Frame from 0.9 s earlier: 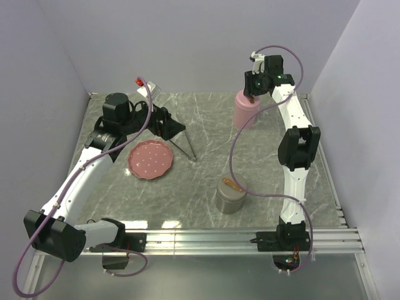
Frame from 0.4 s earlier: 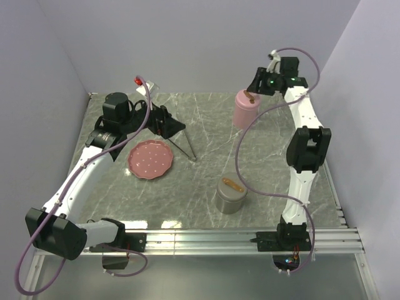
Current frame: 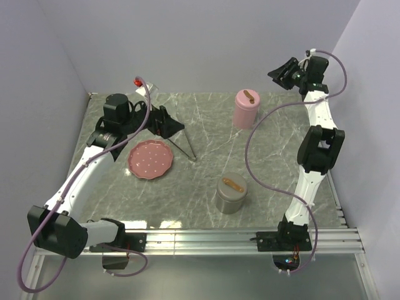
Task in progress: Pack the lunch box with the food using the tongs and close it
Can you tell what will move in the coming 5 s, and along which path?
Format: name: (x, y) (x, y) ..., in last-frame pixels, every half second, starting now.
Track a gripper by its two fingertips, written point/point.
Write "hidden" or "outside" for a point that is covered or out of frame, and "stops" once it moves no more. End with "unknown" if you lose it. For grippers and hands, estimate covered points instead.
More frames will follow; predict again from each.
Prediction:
pink lidded container with brown strap: (246, 109) (246, 110) (243, 111) (233, 118) (220, 137) (214, 152) (210, 166) (209, 173) (209, 174) (208, 175) (203, 184)
robot's left gripper: (170, 116)/(184, 125) (165, 117)/(178, 123) (161, 117)/(175, 121) stops
robot's right gripper: (267, 74)/(272, 80) (257, 90)/(259, 96) (245, 97)/(246, 103) (232, 104)/(231, 109) (216, 127)/(216, 131) (210, 140)/(211, 144) (200, 156)/(202, 160) (198, 162)/(200, 165) (218, 148)/(220, 152) (214, 162)/(216, 164) (209, 172)/(210, 175)

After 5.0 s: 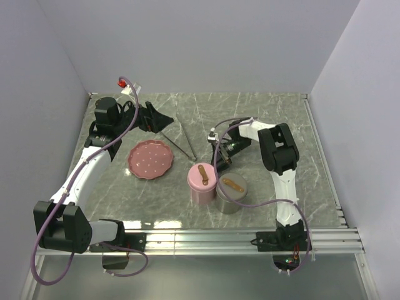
pink lidded container with brown strap: (202, 184) (199, 189) (199, 189) stops
robot's left gripper: (160, 114)/(173, 119) (162, 120)/(173, 127) (168, 144)/(174, 163) (191, 167)/(188, 188) (203, 176)/(200, 191) (204, 180)/(202, 191) (204, 182)/(202, 193) (203, 180)/(199, 196) (190, 145)/(194, 168) (149, 119)/(166, 123) (136, 141)/(155, 142)
robot's right gripper: (209, 172)/(210, 175) (206, 177)/(207, 179) (224, 126)/(228, 125) (245, 168)/(250, 160) (239, 184)/(243, 171) (232, 189)/(235, 172) (230, 190)/(233, 174) (229, 185)/(233, 169) (238, 153)/(248, 138) (254, 134)/(270, 129) (253, 150)/(270, 147)

